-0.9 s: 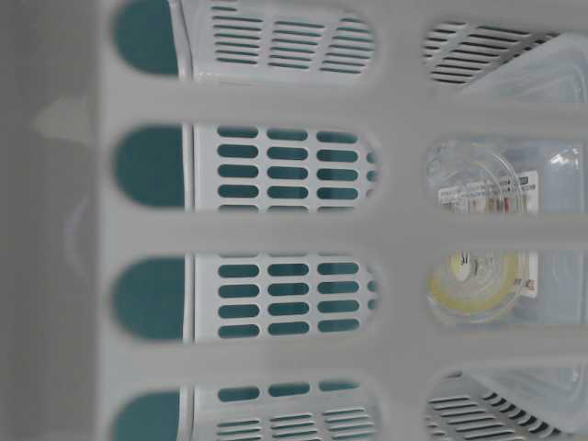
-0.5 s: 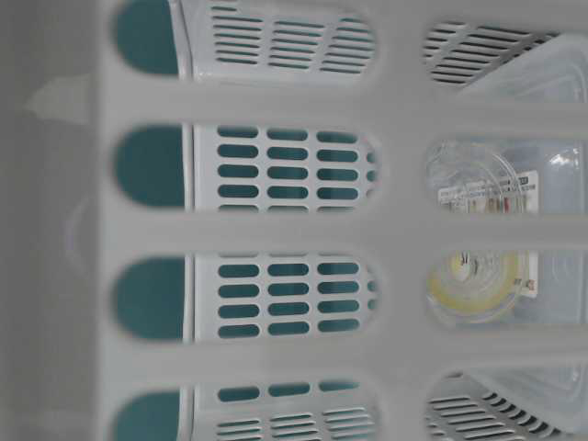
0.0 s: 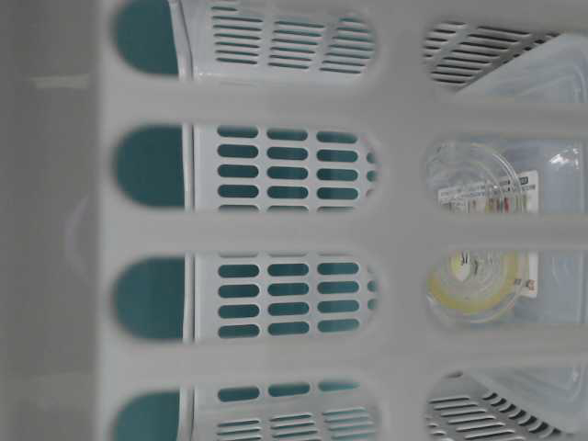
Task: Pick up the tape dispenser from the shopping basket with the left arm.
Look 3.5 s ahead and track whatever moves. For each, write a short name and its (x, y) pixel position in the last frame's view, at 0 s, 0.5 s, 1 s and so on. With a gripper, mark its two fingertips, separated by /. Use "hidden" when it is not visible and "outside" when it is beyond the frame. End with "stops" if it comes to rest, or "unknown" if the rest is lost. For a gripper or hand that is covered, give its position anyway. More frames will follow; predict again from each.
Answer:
black robot gripper: outside (333, 244)/(299, 237) (437, 259)/(415, 240) outside outside outside outside outside

